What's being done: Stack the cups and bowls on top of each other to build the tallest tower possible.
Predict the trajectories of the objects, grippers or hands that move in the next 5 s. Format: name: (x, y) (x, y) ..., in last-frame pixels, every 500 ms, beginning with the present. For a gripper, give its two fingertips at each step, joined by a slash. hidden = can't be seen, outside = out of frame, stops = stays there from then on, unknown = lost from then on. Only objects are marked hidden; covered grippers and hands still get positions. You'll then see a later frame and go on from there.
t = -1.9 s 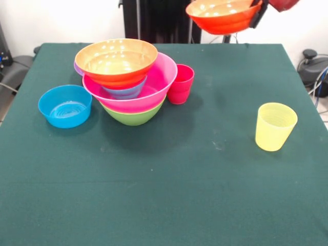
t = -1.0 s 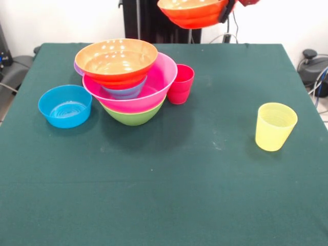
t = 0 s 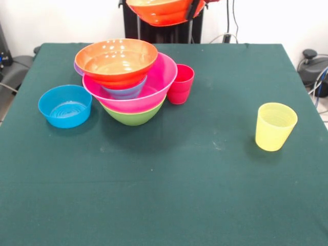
orange bowl: (165, 4) (149, 2) (127, 3) (110, 5) (91, 13) (90, 32) (94, 35) (95, 36) (97, 38) (93, 36) (99, 38)
gripper: (184, 17)/(184, 17) (166, 16)/(166, 16) (146, 19)/(146, 19) (129, 22)/(129, 22) (112, 32)/(112, 32) (113, 51)/(113, 51) (116, 54)/(116, 54) (117, 55)/(117, 55) (119, 56)/(119, 56) (118, 53)/(118, 53) (125, 55)/(125, 55)

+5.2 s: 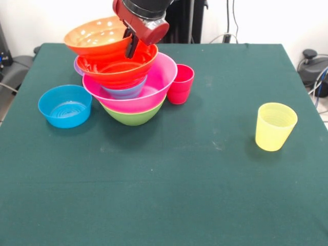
orange bowl: (101, 39) (103, 38) (105, 40) (109, 44) (113, 47) (116, 49) (119, 51) (122, 52) (122, 53) (125, 56) (126, 59)
orange bowl: (117, 63) (117, 63) (117, 63) (117, 63) (117, 63) (118, 64) (121, 64) (124, 65) stops
gripper: (126, 56)/(126, 56) (128, 55)/(128, 55) (131, 57)/(131, 57) (135, 60)/(135, 60) (139, 64)/(139, 64) (142, 66)/(142, 66) (147, 67)/(147, 67) (150, 68)/(150, 68) (150, 69)/(150, 69) (153, 71)/(153, 71) (161, 77)/(148, 65)

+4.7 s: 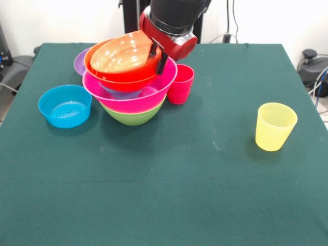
gripper: (154, 71)/(154, 71) (161, 77)/(147, 65) (161, 77)/(147, 64) (160, 77)/(147, 64) (150, 75)/(136, 62) (137, 74)/(123, 60) (124, 73)/(110, 59) (119, 75)/(105, 61) (111, 75)/(98, 62) (93, 76)/(81, 62) (84, 78)/(73, 64)

